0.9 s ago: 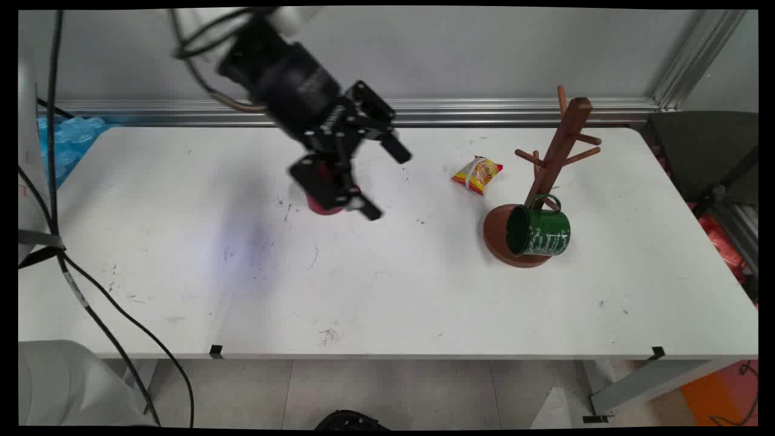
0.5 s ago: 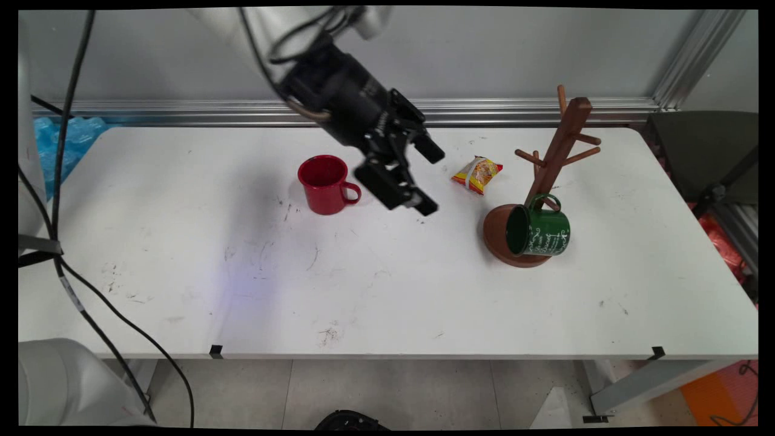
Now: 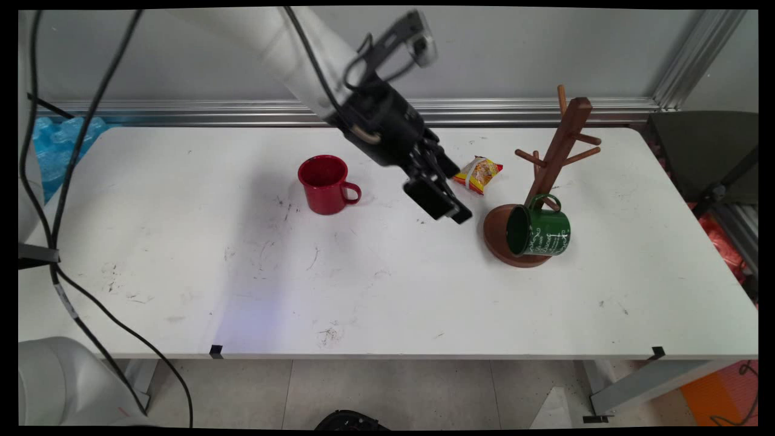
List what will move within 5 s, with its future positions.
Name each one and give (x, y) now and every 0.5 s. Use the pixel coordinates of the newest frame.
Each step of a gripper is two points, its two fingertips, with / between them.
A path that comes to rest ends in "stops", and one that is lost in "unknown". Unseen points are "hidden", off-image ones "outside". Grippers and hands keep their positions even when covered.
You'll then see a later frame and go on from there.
green mug: (539, 229) (539, 229) (539, 229) (539, 229) (539, 229) (539, 229) (541, 230) (547, 231) (554, 231) (560, 232) (562, 237)
robot gripper: (465, 218)/(457, 174) (492, 228)/(477, 190) (519, 236)/(504, 201) (543, 240)/(524, 206) (560, 244)/(540, 211) (565, 247)/(546, 214) (566, 247)/(550, 218) (566, 243)/(554, 221) (570, 243)/(558, 221) (575, 245)/(563, 223) (578, 251)/(566, 228)

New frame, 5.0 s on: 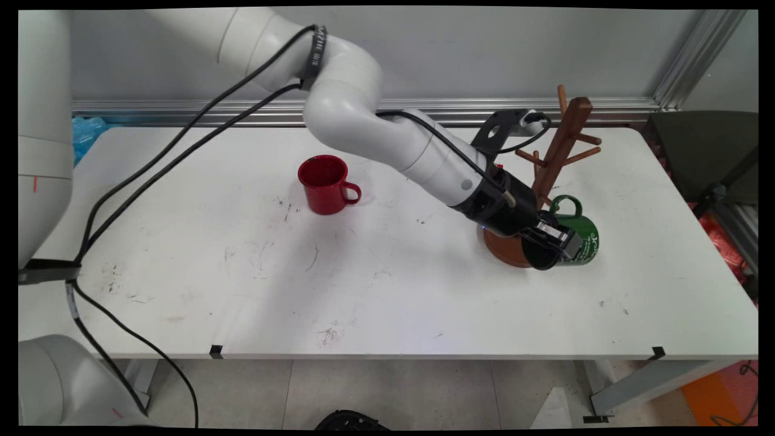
green mug: (562, 237) (538, 235) (501, 231) (449, 211) (396, 201) (344, 200) (312, 206) (297, 218) (298, 229) (303, 232) (308, 236)
robot gripper: (578, 251)/(566, 228) (552, 250)/(544, 225) (511, 248)/(507, 221) (454, 231)/(457, 203) (398, 224)/(406, 197) (341, 224)/(350, 197) (309, 231)/(318, 204) (294, 243)/(302, 215) (298, 252)/(303, 225) (303, 257)/(307, 230) (309, 263)/(311, 235)

